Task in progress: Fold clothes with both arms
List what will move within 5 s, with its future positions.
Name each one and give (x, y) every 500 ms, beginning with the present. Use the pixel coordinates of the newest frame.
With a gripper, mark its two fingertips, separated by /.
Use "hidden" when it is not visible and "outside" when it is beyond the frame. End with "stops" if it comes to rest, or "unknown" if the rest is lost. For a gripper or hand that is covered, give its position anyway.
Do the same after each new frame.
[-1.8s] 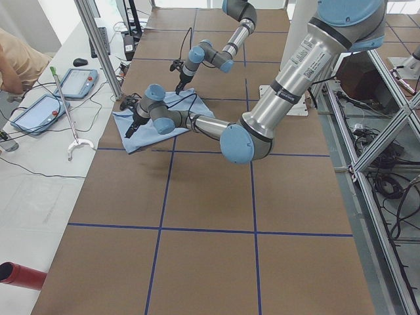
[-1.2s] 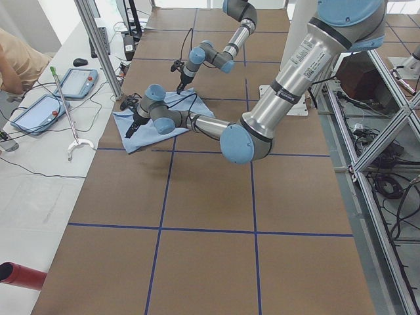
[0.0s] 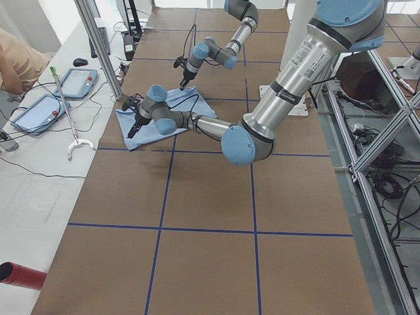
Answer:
light blue shirt: (164, 116) (181, 106) (191, 101) (195, 99) stops
robot's left gripper: (131, 137)/(140, 126) (132, 136)/(141, 125) (134, 135)/(143, 124) (138, 133)/(146, 122) (153, 127)/(160, 116) (171, 126)/(175, 112) stops
robot's right gripper: (184, 89)/(184, 89) (201, 84)/(202, 84) (218, 82)/(218, 82) (221, 80)/(221, 79) (224, 81)/(225, 75) (233, 85)/(230, 77) (233, 85)/(231, 81) (232, 84)/(232, 83) (230, 82)/(230, 82) (230, 76)/(230, 75) (232, 76)/(232, 75)

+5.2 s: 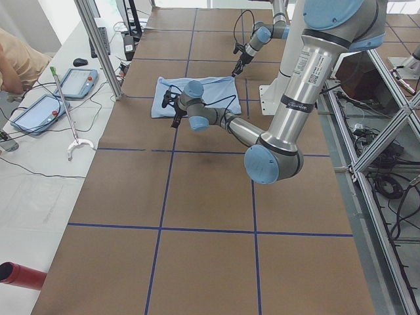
robot's left gripper: (173, 126)/(178, 112) (174, 126)/(178, 112) (175, 126)/(179, 112) (175, 126)/(180, 112) (175, 126)/(180, 112) (176, 125)/(180, 111) (176, 123)/(180, 109) (176, 119)/(181, 105) stops
robot's right gripper: (233, 77)/(233, 75) (223, 79)/(224, 71) (222, 83)/(221, 73) (222, 81)/(220, 71) (220, 79)/(219, 69) (219, 76)/(218, 66) (212, 72)/(212, 62) (203, 72)/(203, 63) (199, 80)/(199, 70) (199, 82)/(199, 72) (199, 83)/(199, 73)

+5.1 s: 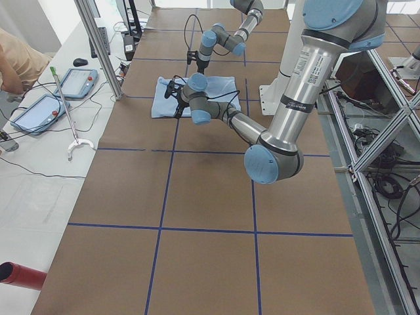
robot's left gripper: (175, 116)/(181, 102) (175, 116)/(181, 102) (175, 114)/(181, 100) (177, 110)/(183, 96) (194, 107)/(198, 92) (221, 107)/(221, 92) (241, 110)/(238, 97) (244, 112)/(241, 102) (237, 112)/(235, 102) (233, 113)/(231, 104) (233, 112)/(231, 103)
robot's right gripper: (199, 83)/(199, 73) (200, 82)/(199, 72) (195, 77)/(194, 67) (190, 70)/(190, 60) (194, 62)/(196, 55) (208, 56)/(212, 53) (218, 60)/(224, 59) stops

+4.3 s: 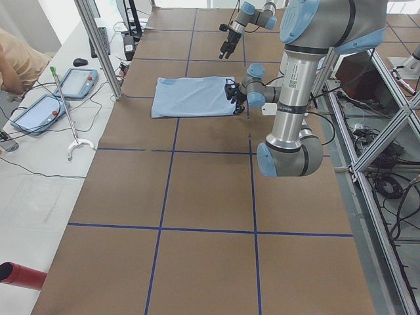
robot's right gripper: (220, 60)/(226, 60) (220, 60)/(226, 60) (220, 60)/(226, 60) (220, 60)/(226, 60) (220, 60)/(226, 60) (220, 60)/(226, 60) (220, 60)/(225, 60) (220, 60)/(225, 60) (220, 60)/(226, 60) (222, 64)/(228, 64) (230, 75)/(238, 73)

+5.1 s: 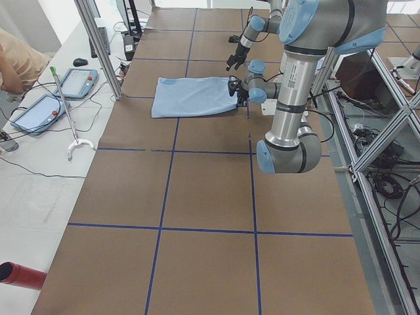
light blue shirt: (194, 97) (194, 97) (194, 97) (194, 96) (194, 96) (194, 96) (194, 96) (195, 96) (201, 95) (218, 92) (221, 95)
robot's left gripper: (238, 106)/(237, 105) (238, 104)/(238, 103) (238, 104)/(238, 103) (238, 104)/(238, 103) (238, 104)/(238, 103) (238, 104)/(238, 103) (238, 103)/(238, 103) (238, 102)/(238, 101) (242, 90)/(242, 89) (251, 77)/(251, 76) (245, 85)/(245, 84)
robot's right gripper: (232, 77)/(240, 75) (232, 83)/(240, 80) (225, 84)/(234, 82) (226, 86)/(235, 83) (226, 86)/(234, 83) (225, 86)/(233, 84) (223, 85)/(229, 84) (224, 83)/(225, 83) (228, 73)/(229, 73) (243, 58)/(244, 58) (241, 63)/(241, 63)

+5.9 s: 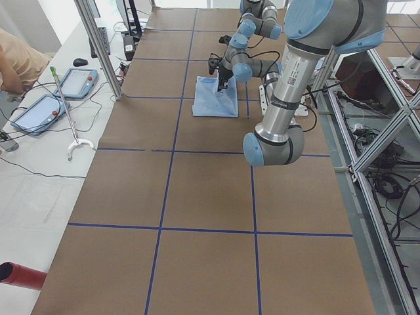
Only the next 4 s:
light blue shirt: (216, 96) (215, 97) (215, 97) (215, 98) (215, 98) (215, 98) (214, 97) (209, 96) (204, 94)
robot's left gripper: (218, 91)/(218, 90) (210, 99)/(210, 98) (210, 101)/(209, 100) (209, 102)/(209, 102) (200, 104)/(201, 96) (196, 104)/(198, 93) stops
robot's right gripper: (219, 73)/(220, 73) (213, 77)/(213, 77) (208, 81)/(208, 81) (204, 82)/(208, 80) (204, 81)/(212, 76) (219, 92)/(222, 83) (212, 93)/(213, 84) (193, 89)/(195, 79) (177, 83)/(180, 74)

